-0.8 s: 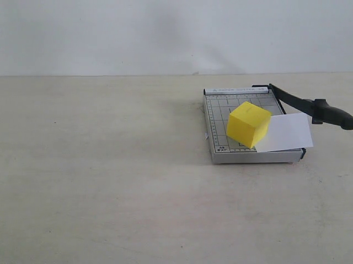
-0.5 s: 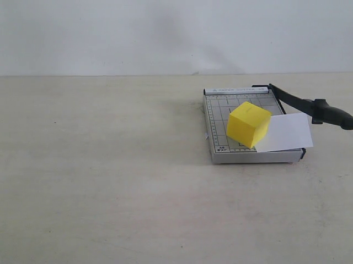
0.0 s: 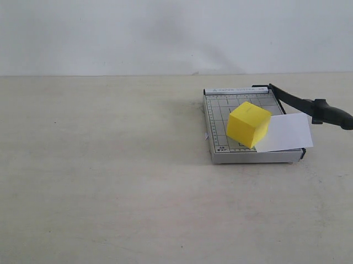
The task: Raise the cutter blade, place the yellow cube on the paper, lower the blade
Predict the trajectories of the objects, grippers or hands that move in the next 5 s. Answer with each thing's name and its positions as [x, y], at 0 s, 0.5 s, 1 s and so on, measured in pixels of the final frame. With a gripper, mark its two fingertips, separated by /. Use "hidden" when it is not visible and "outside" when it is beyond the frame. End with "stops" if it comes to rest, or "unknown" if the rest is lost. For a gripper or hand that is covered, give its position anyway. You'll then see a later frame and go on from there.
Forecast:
black cutter blade arm with handle: [316, 109] [316, 109] [316, 109] [316, 109] [316, 109] [316, 109] [316, 109] [314, 121] [312, 133] [310, 140] [308, 143]
robot's right gripper: outside outside outside [342, 104]/outside [326, 108]/outside [325, 115]/outside [334, 120]/[348, 119] [334, 142]/[347, 140] [330, 165]/[343, 164] [327, 182]/[339, 181] [326, 180]/[338, 179]

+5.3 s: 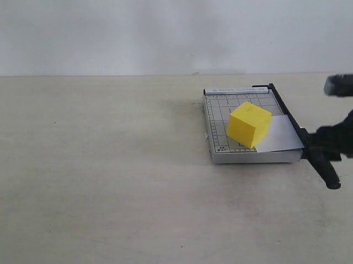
robot's right gripper: [317, 161]/[351, 159] outside outside outside outside outside outside outside stops

